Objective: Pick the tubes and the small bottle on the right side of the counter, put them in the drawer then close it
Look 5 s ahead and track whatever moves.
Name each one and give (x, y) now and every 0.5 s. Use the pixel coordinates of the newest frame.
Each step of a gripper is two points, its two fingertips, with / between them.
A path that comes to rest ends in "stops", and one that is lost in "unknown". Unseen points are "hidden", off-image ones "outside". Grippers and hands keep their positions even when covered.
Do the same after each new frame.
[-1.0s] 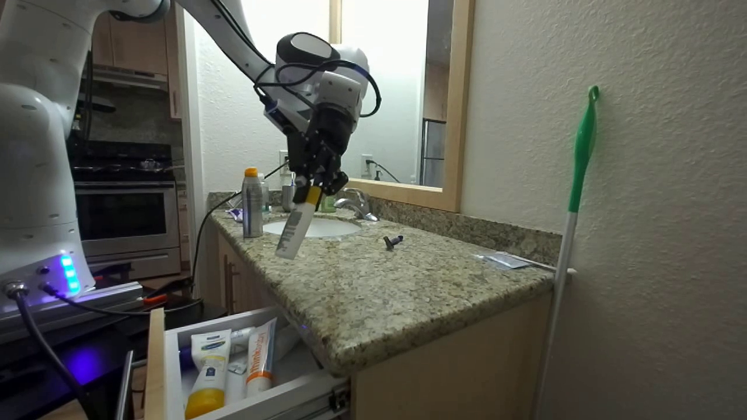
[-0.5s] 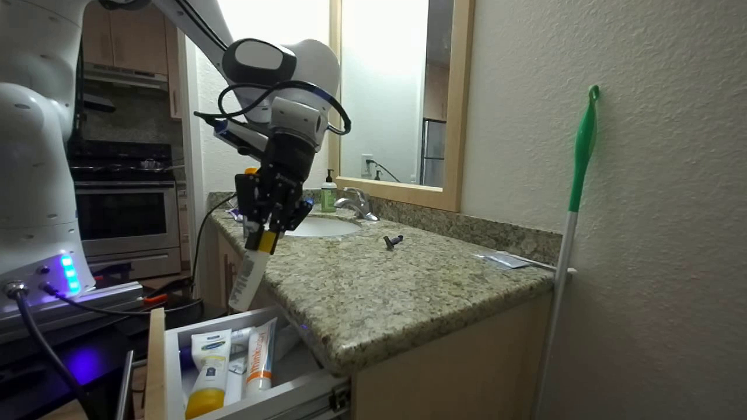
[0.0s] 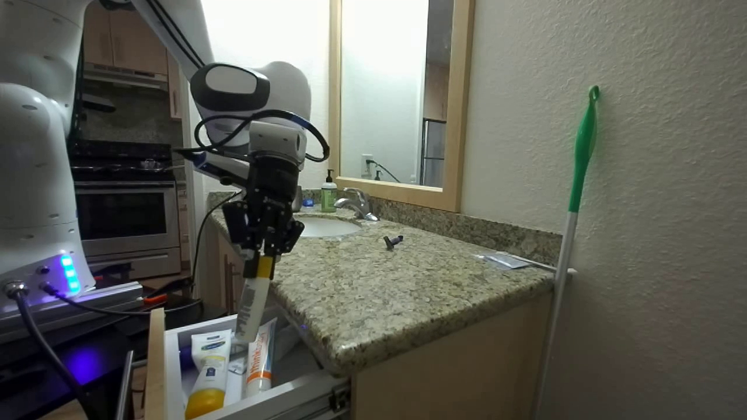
small white bottle with yellow cap: (254, 300) (245, 340) (237, 375) (237, 375) (237, 375) (237, 375) (237, 375) (239, 375) (243, 375) (238, 374) (252, 372)
white tube with yellow end: (209, 373) (209, 373) (209, 373) (209, 373) (209, 373) (209, 373) (209, 373) (211, 373) (215, 372) (210, 373) (223, 369)
gripper: (252, 276)/(266, 278) (247, 274)/(275, 282) (240, 260)/(285, 274) (207, 277)/(253, 286) (166, 297)/(208, 289) (171, 299)/(204, 291) (152, 323)/(169, 311) (130, 366)/(141, 352) (142, 368)/(149, 352) (120, 380)/(130, 355) (124, 380)/(145, 352)

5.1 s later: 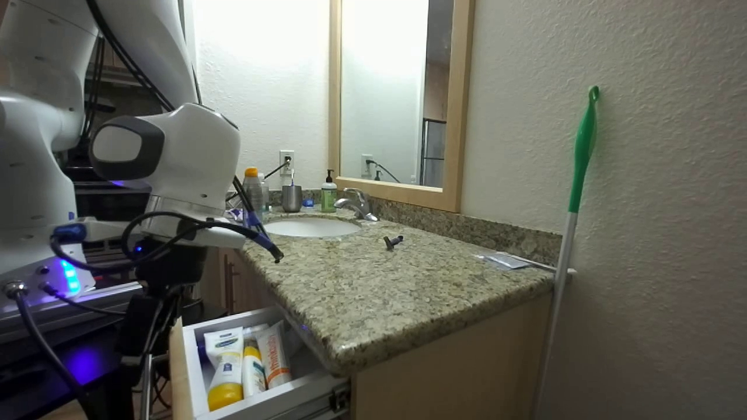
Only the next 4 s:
small white bottle with yellow cap: (253, 372) (296, 360) hidden hidden hidden hidden hidden hidden hidden
white drawer with wooden front: (257, 370) (290, 365) (303, 360) (303, 360) (303, 360) (305, 356) (308, 352) stops
white tube with yellow end: (225, 369) (270, 354) hidden hidden hidden hidden hidden hidden hidden
white and orange tube: (274, 357) (313, 346) hidden hidden hidden hidden hidden hidden hidden
gripper: (128, 382)/(151, 354) (171, 375)/(208, 351) (208, 361)/(256, 338) (199, 356)/(248, 337) (174, 366)/(217, 347) (186, 370)/(233, 351) (202, 366)/(255, 347) (207, 337)/(253, 316) (209, 280)/(265, 259)

